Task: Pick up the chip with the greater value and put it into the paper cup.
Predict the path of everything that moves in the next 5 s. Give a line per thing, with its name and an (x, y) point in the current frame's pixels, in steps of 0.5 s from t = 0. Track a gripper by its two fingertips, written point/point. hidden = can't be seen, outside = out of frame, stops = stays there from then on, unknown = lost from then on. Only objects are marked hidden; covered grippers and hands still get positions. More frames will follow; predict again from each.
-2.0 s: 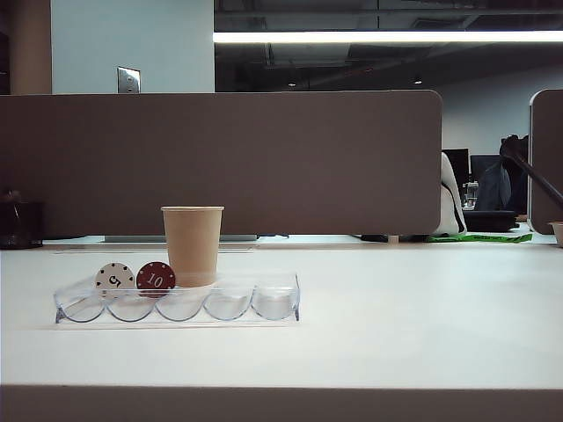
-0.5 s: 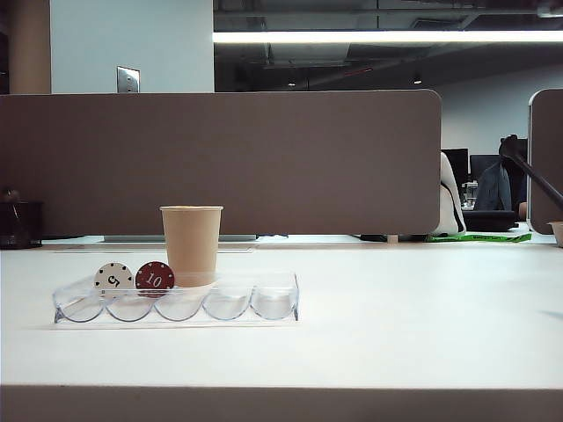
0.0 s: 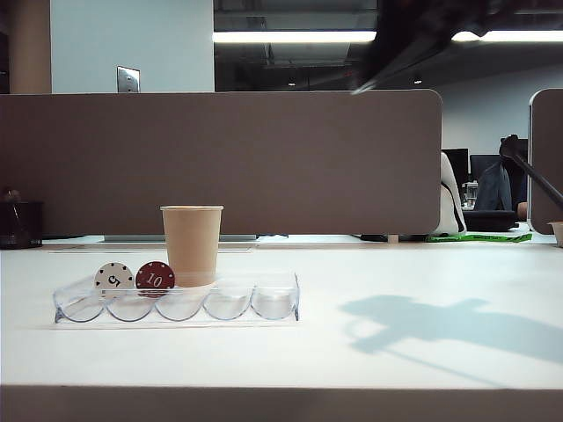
robot's right gripper: (353, 85)/(354, 85) (229, 115)/(230, 115) (201, 167)/(202, 167) (192, 209)/(193, 209) (159, 203)/(169, 201) (154, 234)/(167, 229) (150, 248)/(170, 241) (153, 267)/(172, 258) (150, 259)/(169, 251) (151, 263)/(170, 254) (155, 262)/(173, 254)

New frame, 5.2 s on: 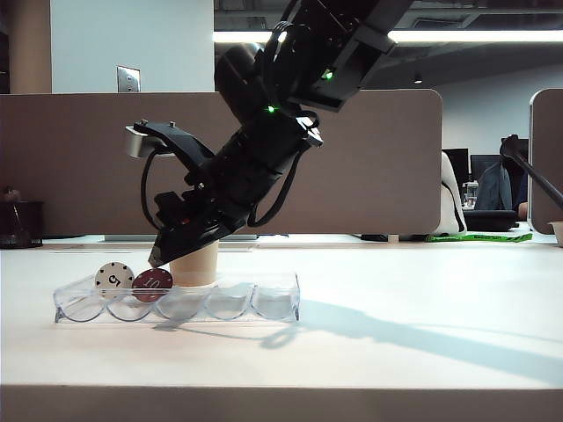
red 10 poker chip: (152, 285) (152, 285) (151, 286) (151, 286) (144, 286) (139, 285) (143, 282) (143, 282) (143, 282) (141, 280) (132, 274)
white 5 poker chip: (114, 281) (114, 281) (114, 282) (113, 282) (104, 283) (96, 284) (100, 282) (100, 282) (100, 282) (99, 281) (95, 280)
clear plastic chip tray: (179, 299) (179, 299) (177, 300) (176, 300) (169, 300) (162, 299) (165, 296) (165, 296) (165, 296) (162, 296) (156, 295)
robot's right gripper: (152, 262)/(170, 254) (131, 268)/(151, 260) (142, 269)/(162, 261) (149, 279)/(166, 272) (152, 278)/(164, 273) (155, 271)/(156, 271) (147, 273)/(159, 268) (137, 254)/(153, 248) (138, 273)/(153, 266) (143, 266)/(147, 264) (144, 266)/(145, 265)

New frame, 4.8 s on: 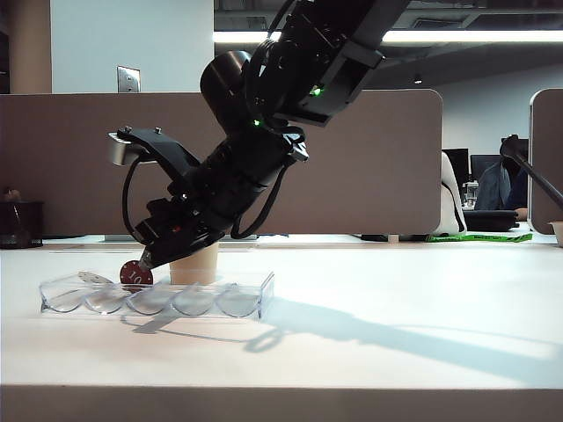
red 10 poker chip: (136, 277) (126, 269) (129, 199) (165, 169) (193, 175) hidden hidden hidden hidden hidden hidden
robot's right gripper: (144, 266)/(145, 265) (135, 260)/(136, 259) (137, 189)/(138, 188) (171, 157)/(172, 156) (201, 165)/(202, 165) (200, 167)/(207, 164) (230, 108)/(231, 107) (319, 59)/(320, 59) (440, 35)/(441, 35) (542, 33)/(543, 33) outside

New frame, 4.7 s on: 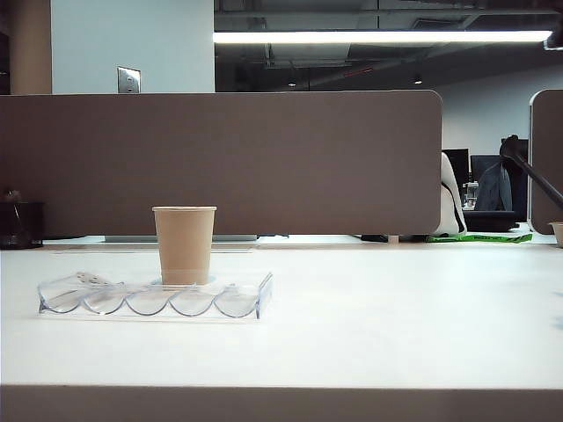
robot's right gripper: (560, 33)/(561, 33) outside outside outside outside outside outside outside outside stops

